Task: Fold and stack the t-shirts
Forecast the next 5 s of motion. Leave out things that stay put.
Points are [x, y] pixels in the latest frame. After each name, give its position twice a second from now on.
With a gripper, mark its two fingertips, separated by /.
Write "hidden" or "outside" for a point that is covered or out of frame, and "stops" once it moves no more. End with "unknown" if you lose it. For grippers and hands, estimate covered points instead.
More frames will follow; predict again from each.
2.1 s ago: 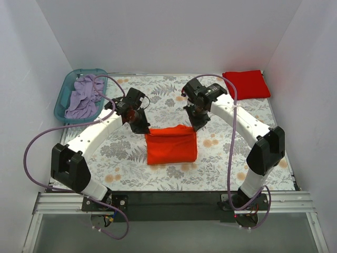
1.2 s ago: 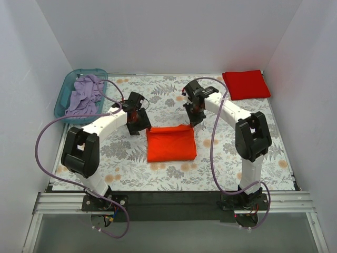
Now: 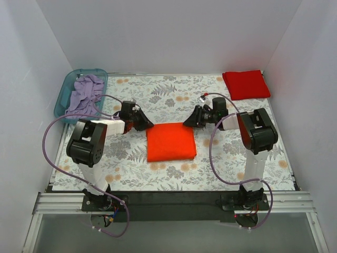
orange t-shirt: [171, 142] [171, 142] [171, 142] [171, 142] [171, 142] [170, 142] [169, 141] [169, 140] [171, 141] [172, 140] [178, 128]
robot's left gripper: [151, 126]/[153, 124] [151, 121]/[157, 117] [152, 160]/[154, 158] [144, 150]/[150, 145] [176, 146]/[188, 151] [189, 156]/[195, 162] [190, 159]/[191, 160] [185, 157]/[186, 157] [192, 157]/[193, 157] [193, 154]/[195, 156] [175, 131]/[187, 134]
robot's right gripper: [183, 123]/[186, 124] [184, 124]/[186, 124] [187, 156]/[189, 157] [192, 144]/[195, 145] [214, 132]/[229, 134] [221, 142]/[237, 145] [214, 147]/[227, 151] [200, 143]/[209, 148] [184, 146]/[191, 150] [186, 150]/[186, 150] [194, 127]/[194, 127]

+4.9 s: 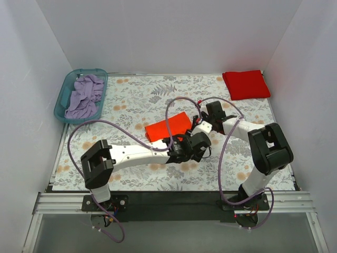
orange t-shirt: [172, 134] [194, 112] [220, 91] [228, 84] [237, 81] [240, 82] [245, 83] [247, 83] [249, 83] [251, 84] [253, 84]
robot's left gripper: [189, 146]/[199, 151] [134, 132]/[148, 130] [131, 147]/[147, 144] [133, 154]/[149, 152] [135, 155]/[150, 152] stops
robot's right gripper: [188, 136]/[189, 136] [212, 107]/[213, 107] [233, 85]/[233, 84] [241, 77]/[242, 76] [252, 75]/[253, 75] [257, 81]/[258, 81] [261, 86]/[262, 86] [265, 84]/[266, 84] [268, 84]/[269, 84] [268, 81]/[280, 81] [254, 71]/[268, 70]

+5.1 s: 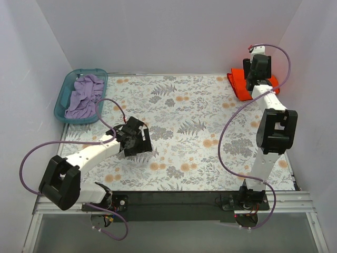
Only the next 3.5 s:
robot's left gripper: [136, 154]/[151, 150] [135, 155]/[150, 152] [135, 156]/[150, 153] [135, 157]/[150, 153] [129, 144]/[145, 140] [102, 132]/[120, 123] [96, 144]/[111, 134] [99, 143]/[113, 134]
robot's right gripper: [253, 72]/[266, 70] [238, 90]/[246, 88] [235, 90]/[238, 89] [228, 90]/[233, 89] [241, 72]/[254, 70] [248, 106]/[270, 107] [241, 130]/[262, 130] [241, 133]/[262, 133]

